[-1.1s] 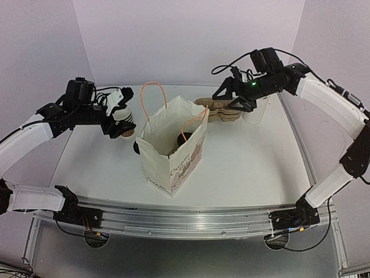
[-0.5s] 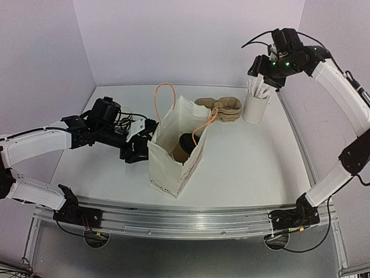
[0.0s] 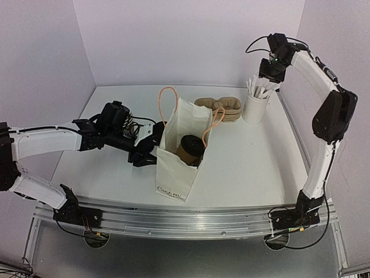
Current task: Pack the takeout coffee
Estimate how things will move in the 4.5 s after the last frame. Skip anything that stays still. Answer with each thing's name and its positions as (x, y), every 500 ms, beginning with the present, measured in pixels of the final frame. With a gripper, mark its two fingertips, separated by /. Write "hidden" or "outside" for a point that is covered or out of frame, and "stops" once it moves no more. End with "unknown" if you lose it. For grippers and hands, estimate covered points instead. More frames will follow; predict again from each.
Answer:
white wrapped straw: (257, 98) (257, 98) (257, 98) (261, 82) (268, 41) (217, 41) (198, 99) (181, 136) (174, 151) (174, 151)
left gripper: (163, 161)/(162, 144) (163, 163)/(161, 145) (159, 161)/(159, 146) (158, 161)/(158, 147) (157, 158)/(157, 148) (156, 154)/(156, 146) (155, 154)/(154, 145) (149, 151)/(145, 134) (135, 134)/(124, 119) (123, 118)/(106, 108)
right gripper: (260, 80)/(272, 85) (255, 78)/(269, 82) (255, 82)/(263, 85) (264, 67)/(267, 67) (276, 22)/(278, 23) (234, 12)/(235, 15) (207, 58)/(210, 61) (191, 72)/(203, 79) (221, 82)/(234, 89) (258, 86)/(267, 93)

